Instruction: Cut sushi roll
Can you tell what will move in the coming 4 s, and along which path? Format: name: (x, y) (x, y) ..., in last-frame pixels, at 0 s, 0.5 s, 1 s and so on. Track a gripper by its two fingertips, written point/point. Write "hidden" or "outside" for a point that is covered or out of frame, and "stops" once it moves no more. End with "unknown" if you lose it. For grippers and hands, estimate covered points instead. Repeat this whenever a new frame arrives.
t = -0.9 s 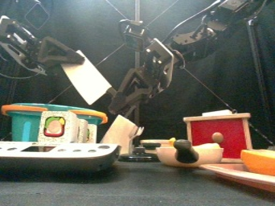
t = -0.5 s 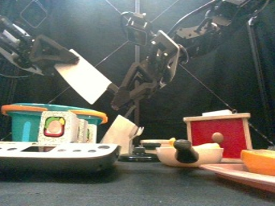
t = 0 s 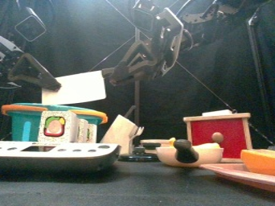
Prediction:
white toy cleaver with dark handle: (80, 86) (78, 85) (75, 96) (74, 97) (73, 99) (73, 100) (74, 100) (74, 100) (74, 106)
left gripper: (60, 88)/(59, 86) (58, 86)/(56, 85) (53, 98)/(52, 97) (53, 99)/(51, 97) (53, 99)/(51, 98) (54, 99)/(52, 98) (55, 100)/(53, 98) (55, 100)/(53, 98) (55, 106)/(53, 104)
right gripper: (111, 82)/(113, 80) (111, 80)/(113, 77) (110, 93)/(113, 90) (110, 94)/(113, 91) (110, 99)/(113, 95) (111, 100)/(113, 97) (111, 100)/(114, 97) (111, 101)/(114, 98) (111, 106)/(114, 103)

